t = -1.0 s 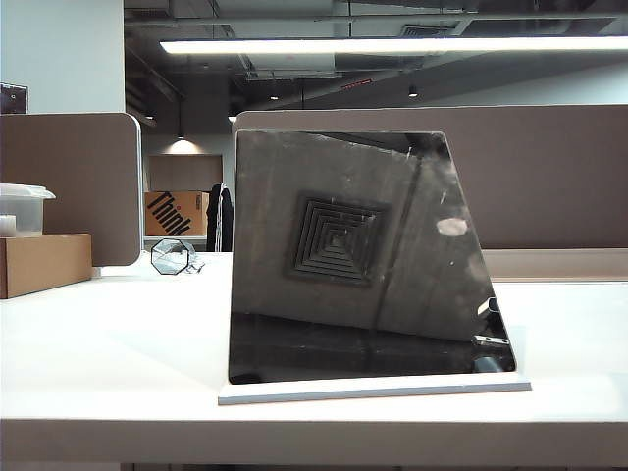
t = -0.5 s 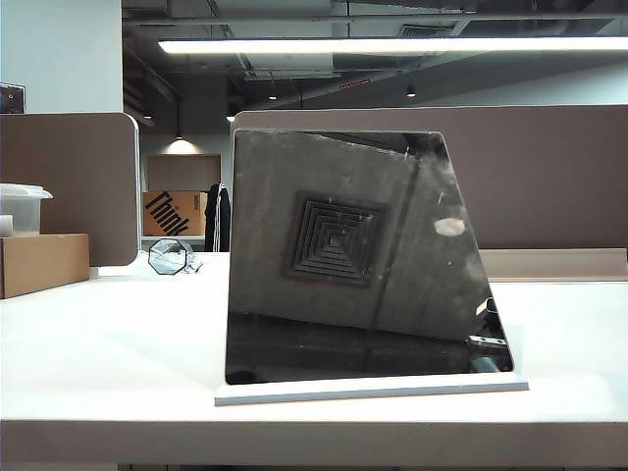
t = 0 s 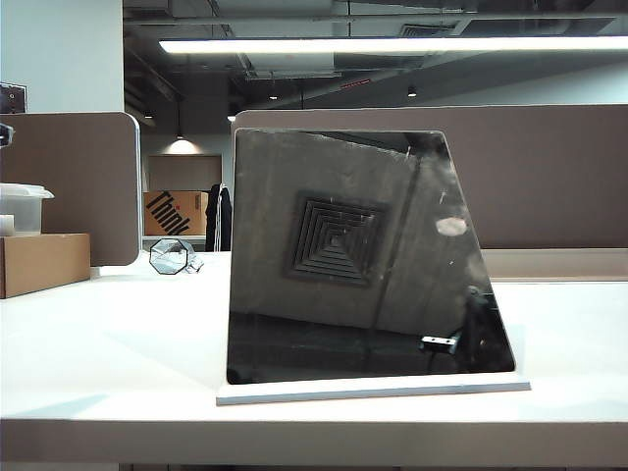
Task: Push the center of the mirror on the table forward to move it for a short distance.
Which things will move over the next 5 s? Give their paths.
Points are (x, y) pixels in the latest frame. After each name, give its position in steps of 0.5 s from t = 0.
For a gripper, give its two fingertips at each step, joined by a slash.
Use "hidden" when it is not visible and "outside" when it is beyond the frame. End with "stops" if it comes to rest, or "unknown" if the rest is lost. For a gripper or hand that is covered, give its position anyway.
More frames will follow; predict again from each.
square tabletop mirror: (360, 268) (360, 268) (360, 268) (360, 268) (350, 265) (325, 256) (331, 249) (336, 244) (349, 239) stops
robot's left gripper: (14, 136)/(14, 136) (24, 133)/(24, 133) (36, 130)/(36, 130) stops
robot's right gripper: outside outside (407, 83)/(407, 83) (345, 202)/(345, 202) (343, 235)/(343, 235) (316, 246)/(316, 246) (333, 249)/(333, 249) (333, 247)/(333, 247) (360, 242)/(360, 242) (355, 236)/(355, 236) (342, 176)/(342, 176)

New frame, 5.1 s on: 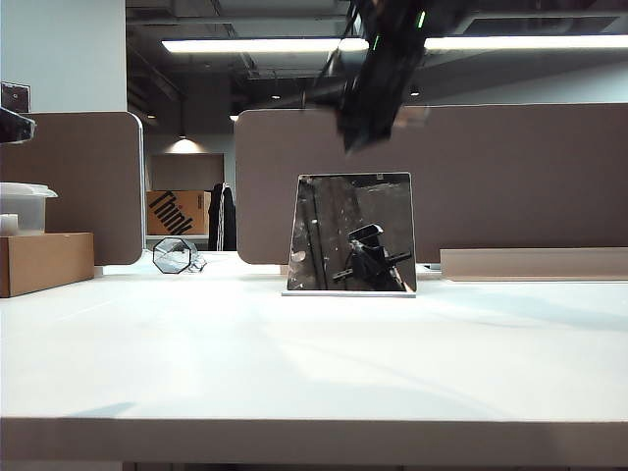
robot's left gripper: (36, 130)/(36, 130) outside outside outside outside stops
robot's right gripper: (347, 149)/(347, 149) outside outside outside outside outside outside outside outside outside outside

